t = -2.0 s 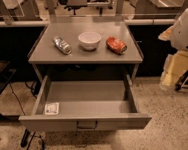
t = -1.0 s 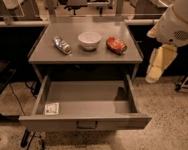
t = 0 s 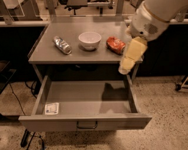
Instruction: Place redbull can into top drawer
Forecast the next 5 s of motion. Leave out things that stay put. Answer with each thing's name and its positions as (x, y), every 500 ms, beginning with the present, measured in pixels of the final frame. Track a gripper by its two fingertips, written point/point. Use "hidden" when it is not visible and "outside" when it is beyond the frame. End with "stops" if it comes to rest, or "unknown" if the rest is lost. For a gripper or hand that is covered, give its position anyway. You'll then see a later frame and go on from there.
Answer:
robot gripper: (123, 72)/(126, 32) (115, 68)/(121, 31) (108, 63)/(116, 29) (100, 56)/(109, 27) (96, 50)/(106, 23) (88, 49)/(100, 25) (77, 44)/(92, 23) (67, 36)/(84, 17) (60, 35)/(77, 16) (52, 33)/(69, 16) (43, 31)/(60, 16)

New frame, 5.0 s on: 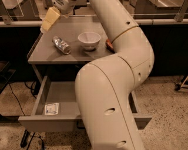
robot gripper: (43, 31)/(60, 16) (46, 34)/(63, 20) (50, 36)/(66, 23) (52, 38)/(68, 25) (51, 39)/(67, 26) (48, 40)/(65, 27) (46, 42)/(63, 30) (48, 43)/(64, 31) (48, 45)/(65, 33) (48, 46)/(64, 35) (48, 47)/(64, 36)

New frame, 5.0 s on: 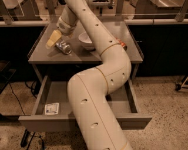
silver Red Bull can: (62, 45) (62, 45) (61, 46) (60, 45) (60, 39) (60, 36) (60, 36) (63, 30) (66, 24) (69, 30) (72, 36)
robot gripper: (48, 47)/(64, 36) (51, 48)/(62, 39) (54, 48)/(60, 41) (56, 46)/(60, 40) (56, 40)/(60, 35) (56, 37)/(59, 32) (55, 37)/(59, 32) (58, 30)/(62, 25) (61, 23)/(65, 19) (63, 29)/(68, 25) (66, 35)/(71, 31)

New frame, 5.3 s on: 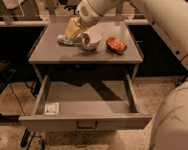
silver Red Bull can: (73, 40) (70, 44) (68, 50) (67, 57) (66, 65) (66, 73) (69, 81) (72, 87) (74, 90) (77, 91) (79, 92)
robot gripper: (68, 39)/(73, 35) (65, 43)/(70, 39) (63, 48)/(68, 44) (62, 55)/(67, 51) (61, 63)/(66, 60) (61, 71)/(65, 68) (65, 79)/(69, 76) (68, 85)/(72, 81) (71, 88)/(75, 85) (73, 89)/(77, 86) (76, 90)/(79, 87)

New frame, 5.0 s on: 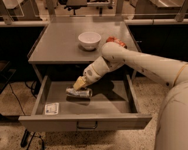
silver Red Bull can: (79, 92) (82, 95) (85, 98) (86, 100) (86, 100) (87, 100) (87, 101) (87, 100) (85, 100) (85, 101) (85, 102)
robot gripper: (76, 90)/(79, 87) (79, 93)/(82, 90) (82, 96)/(85, 93) (83, 97)/(86, 95) (83, 98)/(87, 95) (84, 98)/(87, 95) (84, 98)/(88, 96) (84, 98)/(88, 95) (84, 97)/(87, 95) (83, 98)/(87, 95) (80, 98)/(89, 95)

